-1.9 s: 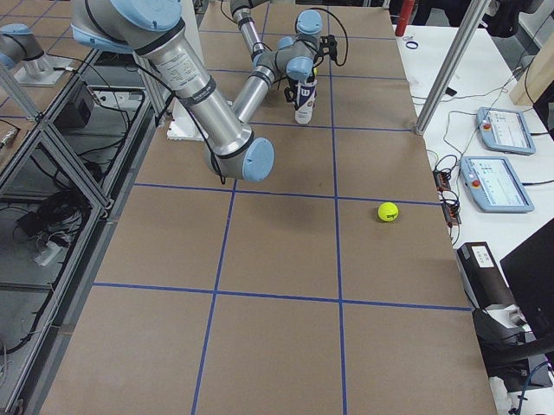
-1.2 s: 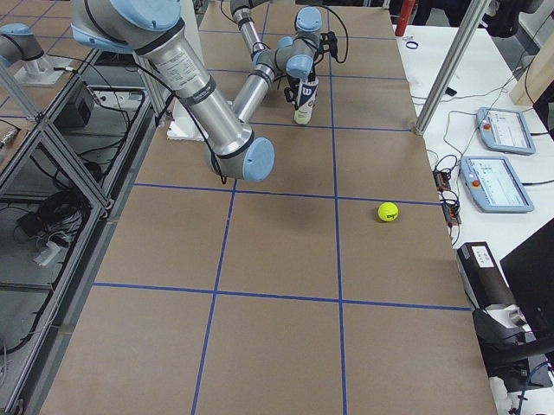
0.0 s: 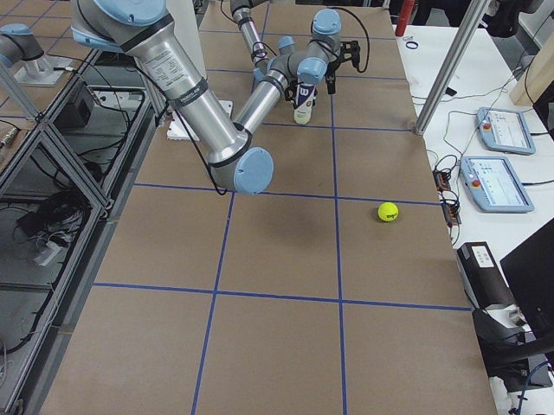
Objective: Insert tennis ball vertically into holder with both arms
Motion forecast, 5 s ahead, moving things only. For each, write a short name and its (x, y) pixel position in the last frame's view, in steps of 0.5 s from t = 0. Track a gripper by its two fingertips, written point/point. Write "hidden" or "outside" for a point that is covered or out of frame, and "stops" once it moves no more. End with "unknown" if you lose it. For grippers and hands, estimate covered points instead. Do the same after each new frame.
yellow tennis ball: (388, 212) (388, 212) (388, 212) (388, 212) (388, 212) (389, 211) (391, 208) (388, 177) (382, 130) (371, 107) (357, 93)
robot's right gripper: (329, 72)/(331, 92) (367, 116)/(371, 135) (390, 158)/(394, 177) (395, 188)/(401, 207) (389, 197)/(397, 215) (384, 201)/(392, 219) (384, 206)/(390, 219) (399, 177)/(406, 189) (386, 123)/(391, 136) (359, 91)/(363, 104) (351, 82)/(355, 96)

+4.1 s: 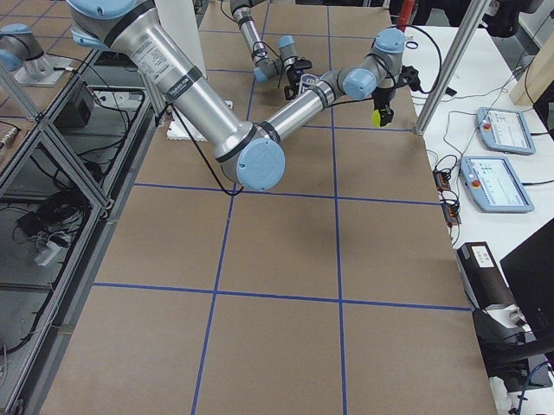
yellow tennis ball: (381, 118) (367, 103) (353, 89) (343, 77) (331, 69) (320, 68) (314, 73) (309, 78) (307, 86) (306, 95) (304, 104)
robot's left gripper: (314, 104)/(297, 108) (313, 104)/(296, 108) (312, 105)/(295, 108) (312, 105)/(295, 108) (312, 104)/(295, 108) (312, 104)/(295, 108) (312, 105)/(295, 108) (312, 105)/(295, 108) (312, 105)/(295, 108) (312, 104)/(295, 107) (309, 94)/(292, 97)
robot's right gripper: (377, 111)/(382, 124) (356, 87)/(360, 100) (349, 81)/(353, 94) (342, 73)/(345, 86) (328, 61)/(330, 75) (317, 61)/(319, 74) (310, 64)/(312, 76) (308, 65)/(310, 77) (306, 58)/(308, 76) stops

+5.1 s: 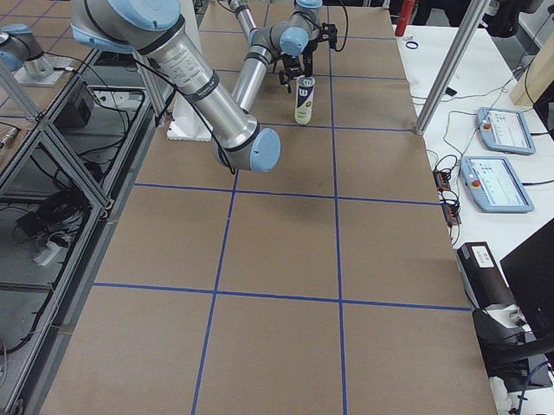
robot's left gripper: (308, 91)/(291, 93) (319, 66)/(303, 69) (337, 42)/(323, 47) (343, 31)/(334, 38) (337, 28)/(330, 34) (342, 5)/(333, 11) outside outside/(319, 2) stops
robot's right gripper: (305, 58)/(307, 76) (318, 76)/(318, 95) (333, 126)/(335, 147) (340, 190)/(346, 213) (338, 228)/(346, 255) (330, 247)/(338, 276) (322, 259)/(329, 289) (305, 275)/(308, 306) (301, 281)/(302, 314) (307, 260)/(308, 292) (306, 259)/(306, 290)

